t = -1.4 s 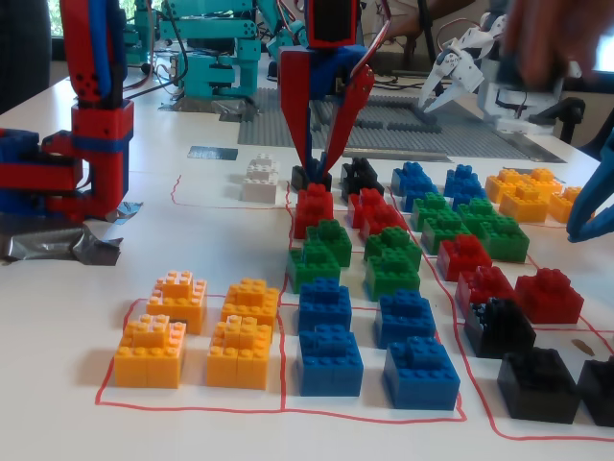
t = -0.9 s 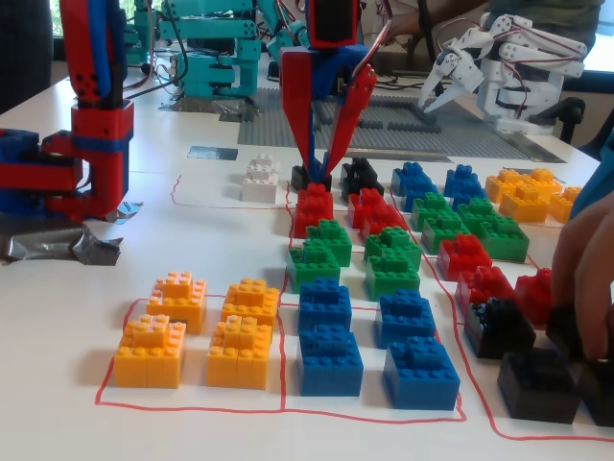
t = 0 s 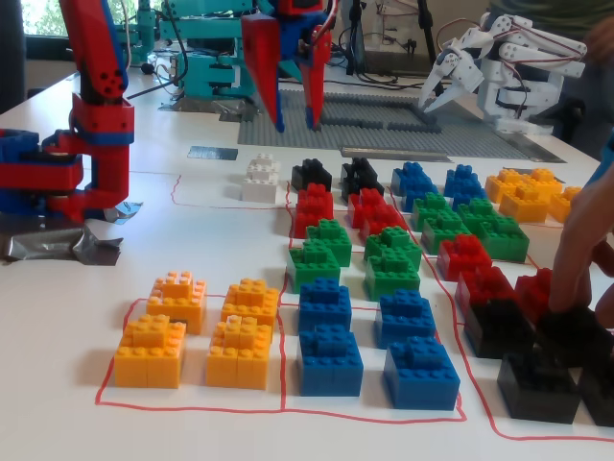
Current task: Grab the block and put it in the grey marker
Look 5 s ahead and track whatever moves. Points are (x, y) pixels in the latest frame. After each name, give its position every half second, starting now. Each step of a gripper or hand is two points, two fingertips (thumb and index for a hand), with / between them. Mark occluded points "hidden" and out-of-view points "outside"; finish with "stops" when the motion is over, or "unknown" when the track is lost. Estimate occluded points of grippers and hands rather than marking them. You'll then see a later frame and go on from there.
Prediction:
black block: (311, 177) (311, 177) (311, 177) (311, 177) (303, 149) (293, 114) (283, 80) (214, 93) (221, 133) (211, 145) (211, 145)
red and blue gripper: (280, 132)/(314, 130) (289, 145)/(335, 140) (289, 165)/(337, 161) (289, 175)/(334, 174) (284, 149)/(321, 147) (278, 114)/(306, 109) (272, 79)/(292, 71) (209, 91)/(219, 85) (216, 131)/(225, 124) (207, 143)/(217, 137) (231, 115)/(239, 111)
human hand: (604, 322)/(563, 309) (571, 256)/(542, 252) outside outside outside outside outside outside outside outside outside

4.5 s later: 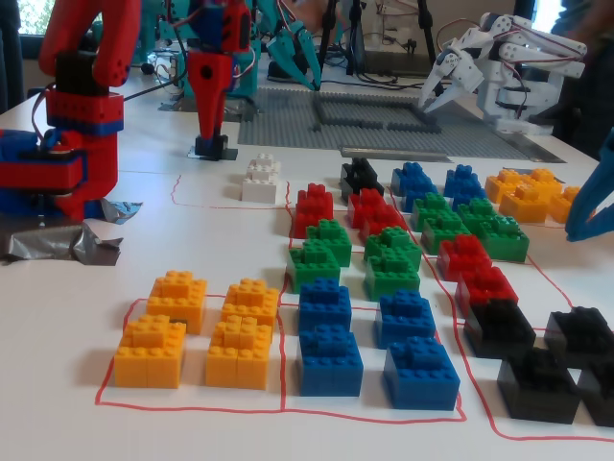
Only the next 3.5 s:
red and blue gripper: (207, 143)/(217, 137) (231, 115)/(239, 111) (254, 87)/(261, 84) (332, 85)/(337, 85) (353, 122)/(362, 119) (353, 131)/(363, 127) (352, 137)/(361, 132) (351, 140)/(361, 135)

